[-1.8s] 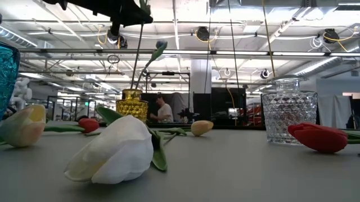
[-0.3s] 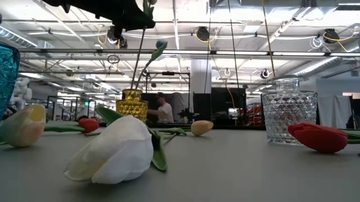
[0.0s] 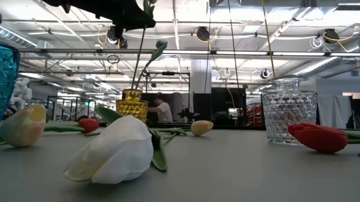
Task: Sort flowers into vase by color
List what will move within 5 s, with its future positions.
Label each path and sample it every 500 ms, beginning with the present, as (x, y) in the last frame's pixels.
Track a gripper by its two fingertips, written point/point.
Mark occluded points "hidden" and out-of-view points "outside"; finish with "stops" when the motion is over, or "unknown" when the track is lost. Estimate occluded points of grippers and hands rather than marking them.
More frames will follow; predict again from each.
white tulip: (143, 35) (144, 34) (145, 36) (154, 47) stops
robot's left gripper: (154, 25)/(155, 23) (155, 22)/(156, 20) (155, 26)/(156, 19) (154, 27)/(156, 17) (138, 19)/(139, 8) (111, 14)/(112, 4) (89, 21)/(92, 13) (84, 19)/(87, 11) stops
robot's right gripper: outside outside outside outside outside outside outside (299, 3)/(301, 7) (278, 43)/(279, 48) (278, 36)/(276, 41) (278, 45)/(274, 45)

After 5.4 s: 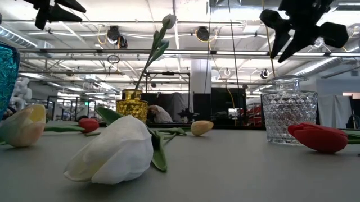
red tulip: hidden hidden hidden hidden hidden hidden hidden hidden hidden (255, 103) (237, 65)
robot's left gripper: (83, 21)/(86, 13) (83, 21)/(86, 13) (83, 21)/(86, 13) (82, 22)/(86, 14) (80, 28)/(84, 20) stops
robot's right gripper: (278, 62)/(271, 59) (284, 85)/(276, 83) (295, 110)/(287, 108) (296, 115)/(288, 114) (288, 119)/(281, 118) (288, 128)/(281, 127) (295, 135)/(287, 134) (298, 134)/(297, 134) (292, 131)/(292, 131) (260, 108)/(260, 108) (232, 63)/(232, 63)

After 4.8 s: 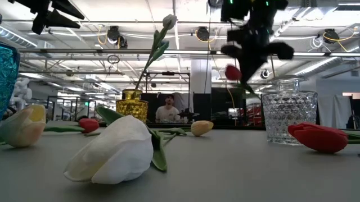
red tulip: (242, 82) (229, 40) (240, 22) (267, 22) (282, 21) (279, 18) (278, 16) (280, 23) (282, 30) (284, 30) (287, 31)
robot's right gripper: (243, 83)/(242, 83) (219, 31)/(219, 31) outside outside outside outside outside outside outside outside outside

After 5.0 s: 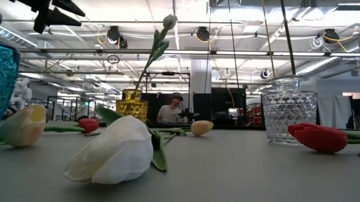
red tulip: (287, 31) (285, 32) (283, 35) (279, 39) (277, 41) (274, 42) (260, 40) stops

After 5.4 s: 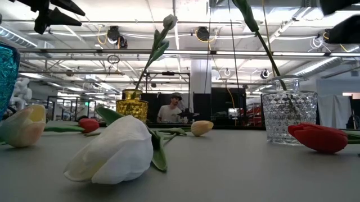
red tulip: (325, 138) (325, 138) (325, 138) (325, 138) (325, 138) (325, 138) (324, 138) (325, 121) (326, 95) hidden hidden

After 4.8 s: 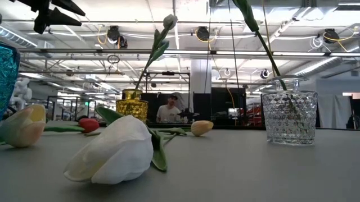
red tulip: hidden hidden (336, 7) (323, 15) (305, 28) (296, 28) (287, 29) (277, 31) (274, 34) (273, 39) (272, 42)
robot's right gripper: outside outside outside outside outside outside outside outside outside outside (251, 2)/(251, 2)

